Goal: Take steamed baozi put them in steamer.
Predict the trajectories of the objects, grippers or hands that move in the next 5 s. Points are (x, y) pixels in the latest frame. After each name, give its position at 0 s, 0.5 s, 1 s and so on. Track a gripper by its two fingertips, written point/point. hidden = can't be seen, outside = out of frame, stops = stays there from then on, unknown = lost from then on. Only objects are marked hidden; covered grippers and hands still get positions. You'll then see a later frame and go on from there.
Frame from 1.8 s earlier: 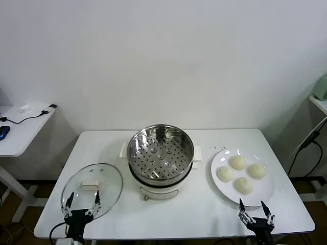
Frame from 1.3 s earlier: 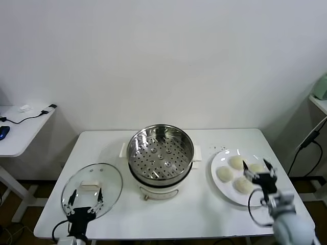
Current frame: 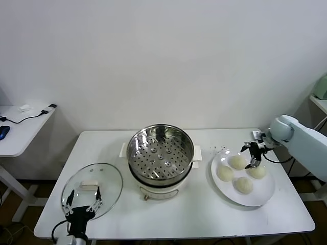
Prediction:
white baozi: (238, 163) (237, 163) (236, 161) (226, 136) (190, 131) (163, 134) (160, 140) stops
robot's left gripper: (73, 191)/(98, 187) (71, 191)/(96, 187) (72, 193)/(96, 189) (75, 194)/(100, 190) (79, 193)/(104, 190) (78, 195)/(103, 192) stops
robot's right gripper: (243, 152)/(246, 168) (240, 154)/(243, 169) (239, 156)/(241, 167) (229, 134)/(232, 145) (175, 118)/(185, 128) (156, 132)/(169, 137) (154, 137)/(167, 141) (153, 138)/(170, 143) (159, 124)/(177, 132) (211, 127)/(221, 143) (227, 154)/(232, 172)

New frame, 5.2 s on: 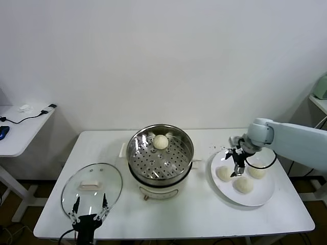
white baozi: (225, 174) (225, 174) (223, 159) (221, 145) (191, 129) (158, 138) (146, 151) (144, 156) stops
robot's left gripper: (78, 197)/(103, 194) (79, 198)/(103, 194) (80, 197)/(105, 193) (84, 196)/(108, 193) (85, 195)/(110, 192) (81, 194)/(106, 191) stops
robot's right gripper: (228, 159)/(233, 176) (228, 165)/(230, 182) (229, 165)/(230, 180) (229, 151)/(231, 165) (196, 115)/(197, 130) (158, 130)/(159, 146) (149, 143)/(150, 158) (147, 147)/(147, 164) (160, 131)/(163, 148) (220, 138)/(226, 156) (242, 162)/(248, 181)

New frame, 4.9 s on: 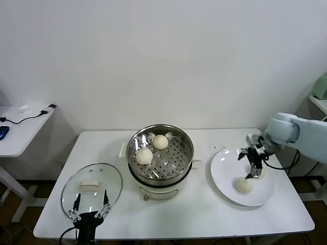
white baozi: (244, 185) (243, 185) (243, 184) (225, 159) (201, 132) (166, 158) (160, 171) stops
robot's right gripper: (240, 159)/(246, 178) (245, 170)/(250, 188) (244, 176)/(248, 193) (243, 167)/(247, 179) (200, 126)/(209, 137) (161, 152)/(175, 158) (154, 168)/(168, 171) (148, 167)/(168, 172) (172, 135)/(189, 147) (234, 130)/(245, 147) (257, 154)/(264, 170)

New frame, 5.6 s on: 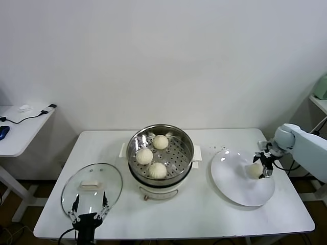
white baozi: (256, 171) (235, 154) (214, 137) (195, 132) (179, 146) (175, 153) (176, 156) stops
robot's left gripper: (78, 196)/(103, 192) (79, 196)/(104, 192) (84, 195)/(108, 192) (85, 194)/(110, 191) (85, 195)/(109, 192) (86, 194)/(111, 192) (87, 195)/(112, 192) (84, 192)/(109, 189) (82, 187)/(106, 184) (80, 185)/(104, 185) (63, 181)/(87, 184)
robot's right gripper: (256, 161)/(261, 177) (256, 163)/(260, 175) (241, 140)/(244, 151) (189, 122)/(191, 134) (173, 139)/(175, 151) (177, 147)/(179, 159) (176, 144)/(179, 161) (170, 123)/(167, 140) (202, 93)/(188, 106) (250, 123)/(231, 127) (258, 174)/(238, 174)

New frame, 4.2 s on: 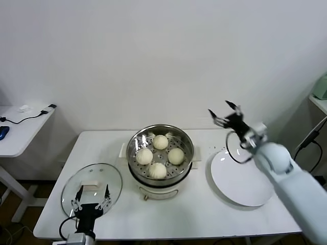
glass lid with white handle: (92, 192) (92, 192) (92, 192) (92, 192) (92, 192) (92, 192) (88, 189) (77, 176) (80, 153) (116, 148) (147, 148)
robot's left gripper: (83, 186)/(107, 185) (75, 183)/(100, 183) (66, 182)/(85, 188) (75, 185)/(85, 193) (80, 176)/(87, 186) (81, 177)/(85, 184) (83, 179)/(84, 180) (70, 170)/(71, 171) (59, 142)/(60, 143) (94, 132)/(95, 133) (131, 132)/(132, 133)
robot's right gripper: (219, 98)/(202, 108) (256, 150)/(237, 152) (259, 183)/(238, 182) (262, 195)/(241, 194) (263, 198)/(242, 197) (263, 198)/(242, 197) (262, 198)/(241, 197) (265, 198)/(243, 197) (266, 199)/(244, 198) (264, 195)/(241, 194) (266, 193)/(244, 193)

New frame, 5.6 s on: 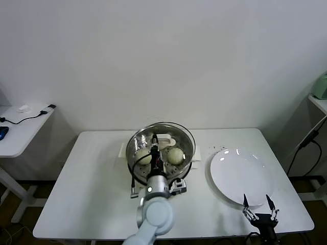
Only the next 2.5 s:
robot's left gripper: (151, 135)/(151, 136) (154, 136)/(154, 137) (153, 138)/(153, 139) (154, 134)/(156, 143) (150, 132)/(159, 146) (104, 131)/(127, 139)
robot's right gripper: (267, 195)/(244, 193) (269, 195)/(246, 194) (268, 195)/(245, 193) (267, 194)/(244, 193) (267, 193)/(244, 191) (267, 187)/(244, 185)

